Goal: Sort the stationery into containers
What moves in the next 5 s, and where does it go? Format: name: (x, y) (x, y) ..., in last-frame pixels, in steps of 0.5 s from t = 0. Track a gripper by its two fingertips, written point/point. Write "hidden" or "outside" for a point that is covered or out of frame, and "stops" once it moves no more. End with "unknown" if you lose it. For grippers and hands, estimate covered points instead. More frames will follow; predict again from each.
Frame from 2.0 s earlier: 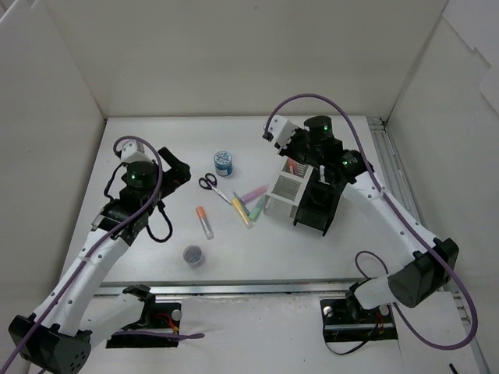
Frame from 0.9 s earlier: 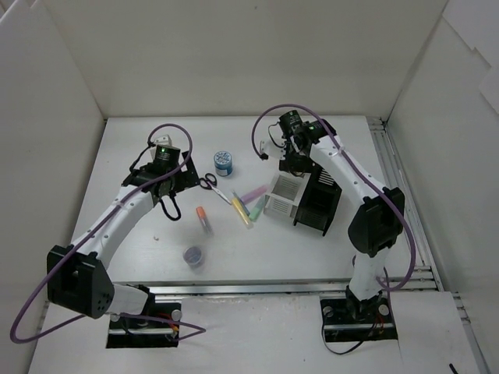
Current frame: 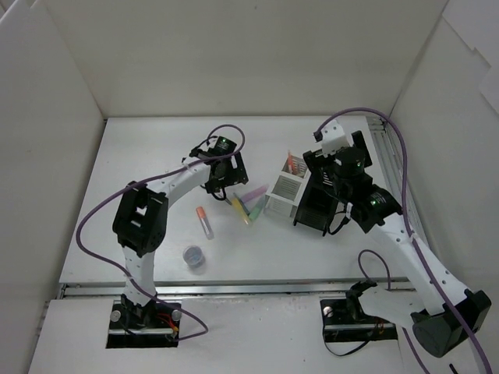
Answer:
blue pen: (241, 203) (241, 203) (242, 204) (239, 194) (238, 177) (243, 182) (252, 175) (276, 156) (302, 141) (297, 156) hidden
robot's left gripper: (222, 190)/(244, 183) (229, 191)/(239, 186) (236, 190)/(237, 190) (234, 181)/(234, 180) (231, 155)/(231, 155) (243, 160)/(244, 160) (247, 157)/(248, 157) (228, 156)/(253, 159) (183, 181)/(209, 177) (182, 191)/(207, 186) (184, 211)/(209, 205)
robot's right gripper: (320, 160)/(350, 148) (327, 155)/(360, 152) (329, 155)/(362, 154) (312, 162)/(343, 154) (268, 180)/(289, 165) (239, 175)/(256, 166) (239, 170)/(239, 170) (255, 155)/(256, 154) (295, 135)/(297, 134) (286, 156)/(297, 151) (283, 155)/(309, 144)

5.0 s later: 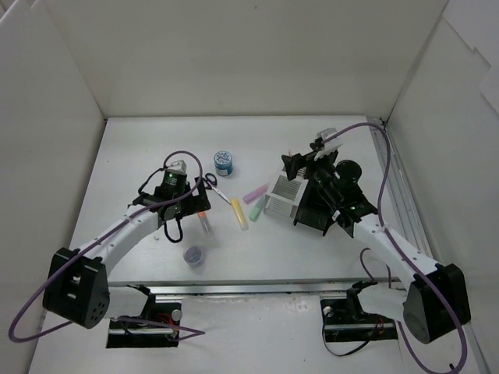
orange highlighter: (204, 222) (204, 222) (209, 220) (229, 211) (241, 201) (245, 200) (273, 177) (314, 153) (337, 166) (331, 182) (331, 182)
robot's left gripper: (184, 212)/(209, 205) (196, 220)/(211, 215) (206, 213)/(210, 212) (238, 196)/(241, 198) (248, 195)/(250, 197) (250, 195)/(252, 198) (244, 181)/(259, 202) (218, 174)/(240, 190) (220, 179)/(241, 190) (239, 178)/(254, 193) (246, 191)/(254, 200)
robot's right gripper: (283, 155)/(309, 144) (300, 166)/(329, 162) (299, 170)/(327, 164) (265, 182)/(284, 170) (249, 190)/(262, 184) (247, 190)/(249, 189) (253, 183)/(255, 182) (315, 146)/(318, 146) (341, 157)/(344, 158) (329, 159)/(357, 164) (336, 157)/(365, 162)

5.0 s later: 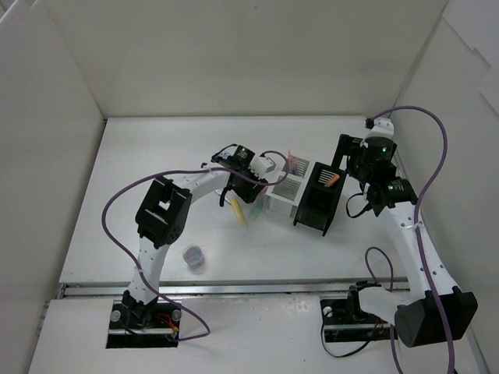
purple highlighter: (255, 194) (254, 192) (247, 163) hidden hidden hidden hidden (322, 155) hidden (320, 177) (321, 177)
robot's left gripper: (246, 192)/(253, 200) (244, 197)/(247, 199) (239, 175)/(242, 176) (239, 197)/(242, 197) (242, 200)/(245, 200) (225, 187)/(246, 190) (194, 170)/(218, 170) (203, 188)/(227, 187) (219, 196)/(243, 195) (223, 204)/(245, 201) (232, 206)/(242, 205)
robot's right gripper: (336, 157)/(366, 162) (327, 162)/(356, 161) (284, 187)/(296, 157) (257, 198)/(252, 170) (243, 197)/(241, 189) (245, 193)/(244, 190) (289, 149)/(291, 146) (317, 157)/(319, 156) (314, 160)/(335, 156) (323, 157)/(350, 154) (327, 162)/(355, 160)

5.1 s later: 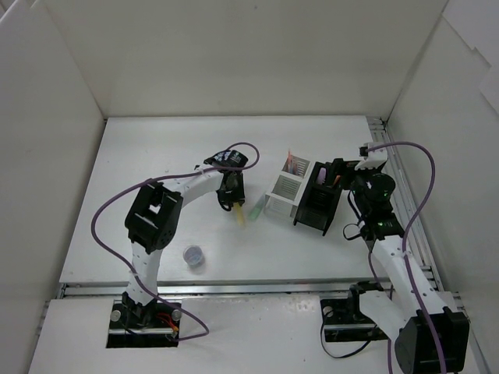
yellow highlighter: (239, 214) (235, 210) (236, 174) (242, 172) (255, 165) (286, 154) (320, 157) (323, 170) (322, 173) stops
robot's left gripper: (236, 206)/(241, 205) (233, 199)/(237, 199) (234, 160)/(238, 159) (241, 162)/(244, 162) (231, 159)/(251, 158) (220, 155)/(246, 160) (215, 178)/(241, 183) (230, 186)/(253, 195) (239, 195)/(258, 208) (241, 199)/(259, 212) (242, 208)/(256, 216)
robot's right gripper: (327, 163)/(355, 161) (312, 174)/(337, 165) (261, 184)/(278, 170) (235, 179)/(250, 169) (236, 174)/(237, 173) (285, 154)/(287, 153) (320, 161)/(322, 161) (324, 165)/(331, 164) (320, 165)/(344, 160) (326, 161)/(352, 158) (328, 162)/(355, 159)

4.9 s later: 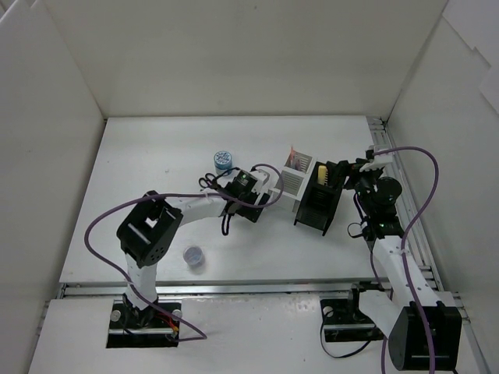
green highlighter: hidden (254, 204) (243, 204) (233, 186) (232, 184) (233, 181) hidden hidden hidden (279, 157) (326, 154)
robot's left gripper: (241, 206)/(257, 216) (247, 214)/(250, 216) (233, 216)/(236, 218) (225, 198)/(229, 199) (222, 197)/(226, 198) (227, 187)/(231, 188) (234, 206)/(237, 207) (238, 208)/(241, 209) (223, 197)/(244, 203) (183, 185)/(209, 184) (172, 186)/(197, 181)
robot's right gripper: (328, 162)/(355, 159) (322, 161)/(347, 156) (313, 137)/(338, 135) (307, 149)/(331, 145) (309, 154)/(333, 149) (287, 169)/(303, 145) (253, 207)/(248, 177) (240, 206)/(237, 199) (240, 201)/(239, 197) (266, 167)/(268, 164) (331, 148)/(335, 147)

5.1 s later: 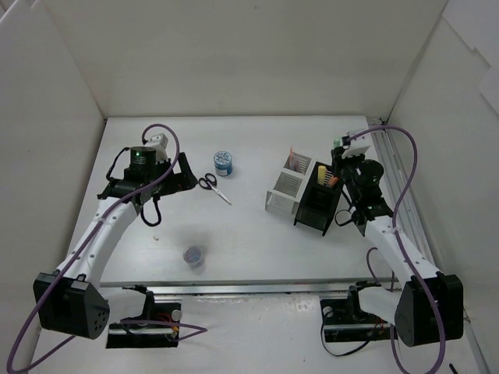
green highlighter: (337, 153) (333, 160) (330, 164) (329, 172) (328, 176) hidden hidden (328, 177) stops
blue jar with patterned lid: (223, 164) (223, 164) (223, 164) (223, 164) (223, 164) (223, 164) (223, 164) (225, 164) (240, 168) (272, 175) hidden
robot's left gripper: (172, 187)/(197, 181) (174, 187)/(199, 181) (174, 187)/(198, 181) (176, 186)/(200, 181) (185, 175)/(208, 173) (207, 157)/(229, 163) (214, 160)/(234, 168) (219, 162)/(232, 167) (228, 154)/(242, 162) (263, 166)/(275, 177) (283, 166)/(295, 177)
robot's right gripper: (333, 150)/(337, 149) (328, 159)/(331, 159) (327, 161)/(330, 161) (323, 161)/(340, 160) (315, 163)/(340, 159) (322, 170)/(349, 168) (326, 170)/(354, 169) (329, 170)/(357, 169) (329, 170)/(358, 169) (334, 169)/(363, 171) (337, 172)/(366, 175)

